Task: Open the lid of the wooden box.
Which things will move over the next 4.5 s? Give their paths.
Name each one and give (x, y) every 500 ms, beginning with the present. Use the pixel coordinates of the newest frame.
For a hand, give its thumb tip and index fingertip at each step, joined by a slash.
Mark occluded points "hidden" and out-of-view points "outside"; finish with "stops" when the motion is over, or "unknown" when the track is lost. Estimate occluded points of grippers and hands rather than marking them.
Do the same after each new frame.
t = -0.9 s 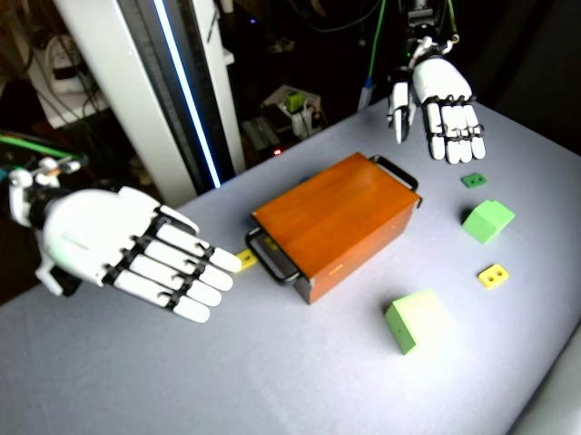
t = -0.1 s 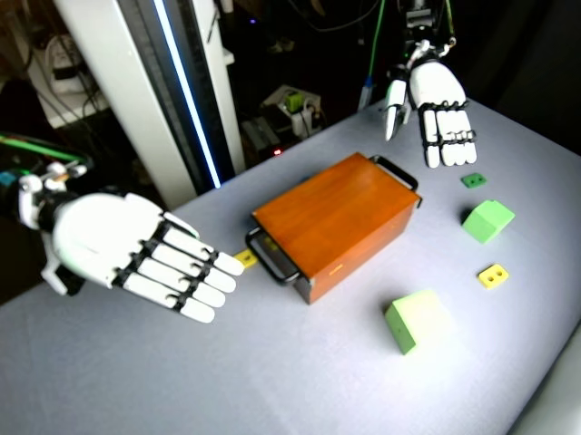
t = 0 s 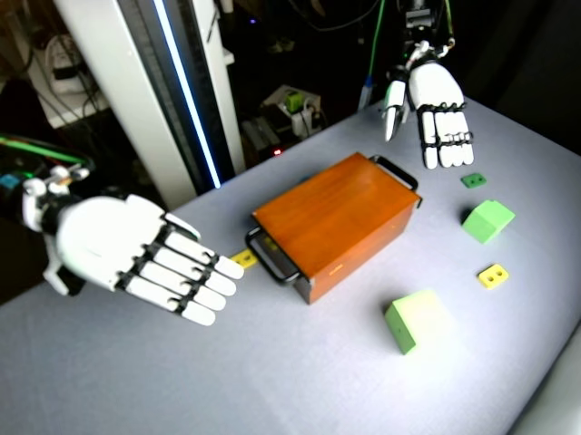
wooden box with hinged lid: (334, 226) (334, 226) (334, 226) (334, 226) (335, 223) (342, 221) (356, 228) (369, 234) (376, 250) (380, 267)
left robot hand: (199, 237)/(241, 273) (208, 242)/(251, 275) (218, 245)/(263, 276) (222, 244)/(268, 283) (227, 239)/(274, 277) (233, 235)/(281, 266) (240, 242)/(291, 273) (248, 249)/(300, 280) (244, 240)/(295, 269) (236, 227)/(286, 255)
right robot hand: (388, 140)/(431, 167) (384, 140)/(426, 170) (376, 143)/(413, 177) (369, 147)/(405, 178) (366, 146)/(400, 178) (374, 144)/(411, 175) (390, 150)/(436, 171) (405, 155)/(462, 167) (408, 149)/(470, 153) (408, 141)/(474, 136)

